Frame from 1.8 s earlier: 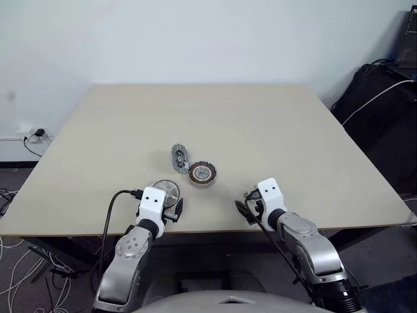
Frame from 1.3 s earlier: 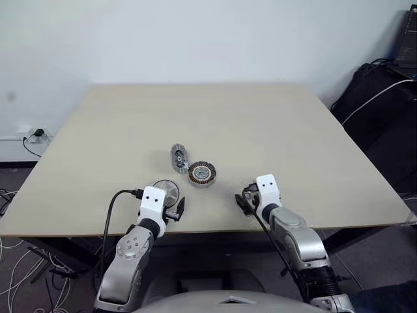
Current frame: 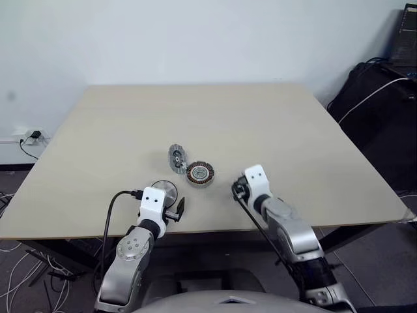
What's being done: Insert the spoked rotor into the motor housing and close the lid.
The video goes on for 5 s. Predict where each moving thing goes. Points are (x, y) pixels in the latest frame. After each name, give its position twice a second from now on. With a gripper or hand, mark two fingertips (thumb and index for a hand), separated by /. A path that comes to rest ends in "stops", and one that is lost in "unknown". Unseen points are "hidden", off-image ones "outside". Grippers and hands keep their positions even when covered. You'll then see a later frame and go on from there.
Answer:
left gripper: (143, 194)/(184, 197) (143, 194)/(184, 197) (143, 195)/(184, 198) (144, 195)/(185, 198) (144, 196)/(185, 199) (145, 196)/(186, 199) (145, 195)/(186, 198) (145, 195)/(186, 198) (139, 195)/(178, 195) (129, 195)/(166, 191) (133, 195)/(165, 191)
right gripper: (233, 186)/(244, 179) (202, 167)/(208, 163) (194, 166)/(198, 163) (193, 166)/(197, 163) (193, 166)/(197, 163) (190, 166)/(195, 163) (190, 166)/(195, 162) (193, 166)/(197, 163) (199, 170)/(203, 168) (209, 178)/(213, 175) (214, 184)/(217, 182)

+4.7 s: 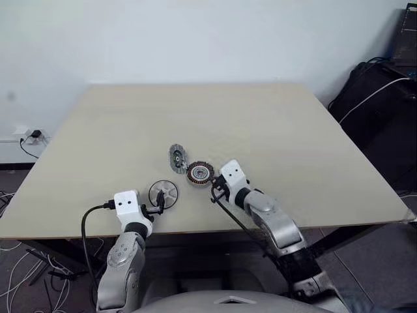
spoked metal rotor: (165, 194) (165, 194) (166, 192) (178, 183) (191, 173) (201, 165) (200, 159) (201, 160) (203, 168) (203, 170) (202, 171)
left gripper: (125, 195)/(161, 190) (138, 196)/(167, 192) (160, 198)/(166, 192) (173, 186)/(176, 181) (185, 177)/(188, 172) (195, 168)/(197, 163) (194, 162)/(196, 157) (194, 163)/(196, 158) (197, 166)/(199, 161) (198, 167)/(202, 161) (197, 174)/(209, 169)
right gripper: (212, 181)/(216, 178) (215, 186)/(218, 184) (216, 186)/(220, 185) (217, 188)/(220, 186) stops

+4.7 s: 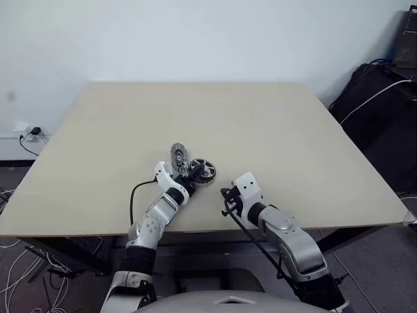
spoked metal rotor: (202, 171) (202, 171) (201, 171) (200, 172) (199, 172) (199, 172) (199, 172) (200, 171) (204, 170) (214, 176) (221, 188)
round motor housing with copper coils: (201, 174) (201, 174) (201, 174) (200, 174) (199, 174) (199, 174) (199, 174) (200, 173) (204, 172) (214, 178) (220, 190)
round grey motor lid: (179, 158) (179, 158) (179, 158) (178, 159) (177, 159) (177, 159) (177, 159) (178, 159) (182, 157) (199, 157) (214, 162)
left gripper: (197, 169)/(204, 163) (197, 177)/(212, 174) (192, 182)/(204, 183) (186, 188)/(191, 190) (181, 194)/(185, 194) (182, 195)/(185, 194) (183, 194)/(186, 193) (183, 194)/(187, 193) (185, 195)/(188, 194) (187, 195)/(190, 195) (189, 196)/(193, 195)
right gripper: (220, 190)/(223, 188) (219, 189)/(223, 187) (218, 179)/(222, 177) (209, 169)/(213, 166) (197, 164)/(201, 161) (200, 170)/(203, 166) (199, 178)/(202, 166) (197, 181)/(201, 162) (200, 183)/(206, 160) (207, 186)/(219, 167) (210, 193)/(228, 180)

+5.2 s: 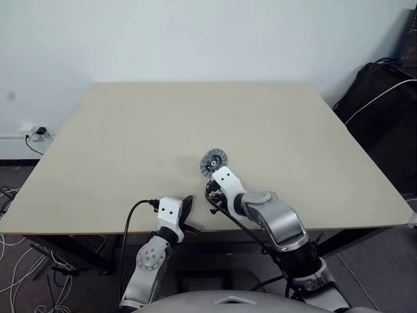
spoked metal rotor: (220, 190) (217, 190) (217, 190) (219, 190) (221, 190) (222, 191) (219, 194) (216, 190) (208, 185) (205, 187) (206, 187)
round motor housing with copper coils: (219, 192) (217, 193) (217, 193) (219, 193) (220, 193) (221, 193) (218, 196) (214, 191) (208, 186) (205, 189) (206, 189)
round grey motor lid: (214, 163) (211, 164) (211, 164) (212, 164) (219, 163) (233, 167) (245, 182) (244, 182) (238, 173) (229, 170) (229, 170)
right gripper: (208, 194)/(226, 181) (197, 189)/(209, 179) (216, 198)/(214, 186) (223, 202)/(216, 188) (225, 204)/(220, 183) (220, 204)/(224, 182) (211, 199)/(223, 184) (206, 194)/(213, 183) (198, 188)/(203, 177) (189, 185)/(195, 178) (197, 158)/(209, 150)

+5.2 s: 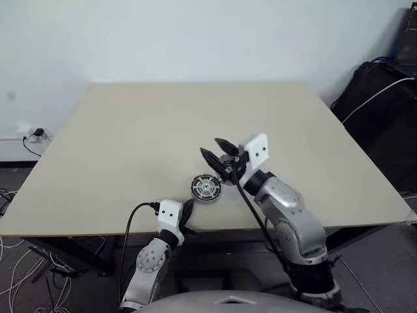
spoked metal rotor: (206, 187) (206, 187) (206, 187) (206, 187) (206, 187) (206, 187) hidden hidden (207, 187) (212, 184) (219, 180)
round motor housing with copper coils: (206, 189) (206, 189) (206, 189) (206, 189) (206, 189) (206, 189) (206, 189) (206, 189) (207, 189) (211, 186) (218, 182)
round grey motor lid: (229, 170) (229, 170) (228, 170) (223, 170) (214, 175) (206, 183) (206, 188) (208, 186) (212, 179) (227, 172) (241, 170)
right gripper: (200, 148)/(214, 138) (242, 155)/(259, 151) (255, 165)/(267, 161) (234, 166)/(241, 162) (214, 169)/(217, 167) (203, 177)/(206, 175) (202, 184)/(206, 182) (211, 189)/(213, 187) (218, 193)/(221, 191) (221, 195)/(224, 193) (220, 196)/(222, 194)
human hand: outside outside outside outside outside (344, 216)/(345, 208) (222, 151)/(221, 143) (202, 178)/(192, 164) (213, 185)/(198, 165) (231, 184)/(215, 162) (246, 178)/(233, 157)

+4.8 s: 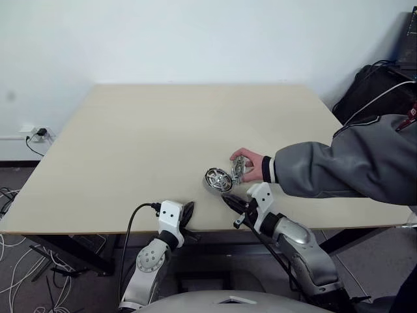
round grey motor lid: (238, 170) (244, 171) (238, 170) (235, 170) (234, 170) (221, 174) (214, 181) stops
right gripper: (221, 196)/(223, 194) (218, 196)/(221, 194) (224, 196)/(226, 193) (242, 156)/(244, 155) (239, 163)/(242, 160) (223, 171)/(226, 169) (210, 180)/(213, 178) (207, 183)/(213, 178) (208, 184)/(219, 173) (208, 185)/(224, 168) (208, 185)/(223, 170)
human hand: (243, 180)/(231, 159) (251, 174)/(237, 155) (338, 230)/(331, 217) outside outside outside outside outside outside outside outside

